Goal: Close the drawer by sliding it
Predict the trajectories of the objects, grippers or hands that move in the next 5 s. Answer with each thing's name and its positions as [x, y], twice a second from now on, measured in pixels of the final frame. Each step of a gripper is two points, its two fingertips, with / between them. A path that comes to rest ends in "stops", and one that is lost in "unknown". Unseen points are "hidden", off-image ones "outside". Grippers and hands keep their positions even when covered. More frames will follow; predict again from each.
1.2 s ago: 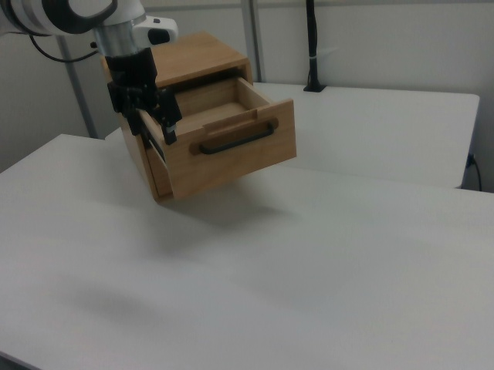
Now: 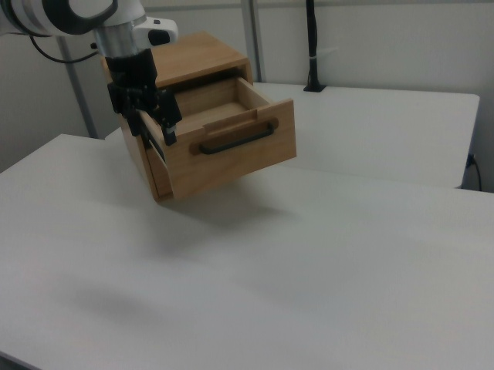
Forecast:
wooden drawer with black handle: [215, 131] [215, 131] [215, 131] [215, 131] [215, 131] [215, 131] [213, 129] [208, 124] [199, 113] [189, 102] [185, 98]
gripper: [172, 144]/[141, 135] [172, 144]/[141, 136] [194, 150]/[153, 149] [244, 170]/[201, 171] [265, 163]/[254, 159] [262, 159]/[262, 159] [252, 161]/[252, 161] [247, 150]/[247, 150] [236, 139]/[236, 139] [221, 123]/[221, 123] [213, 115]/[213, 115]

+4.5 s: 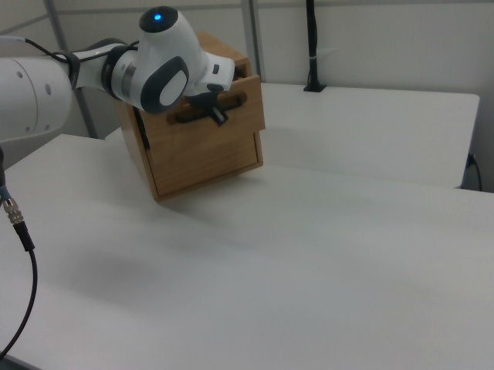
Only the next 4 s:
wooden drawer with black handle: [189, 102] [186, 98] [182, 94] stops
gripper: [221, 124]/[221, 124] [213, 115]/[213, 115] [209, 109]/[209, 109] [211, 109]/[211, 108] [208, 123]/[208, 123] [179, 134]/[179, 134] [143, 145]/[143, 145] [154, 150]/[152, 149] [179, 148]/[149, 141]

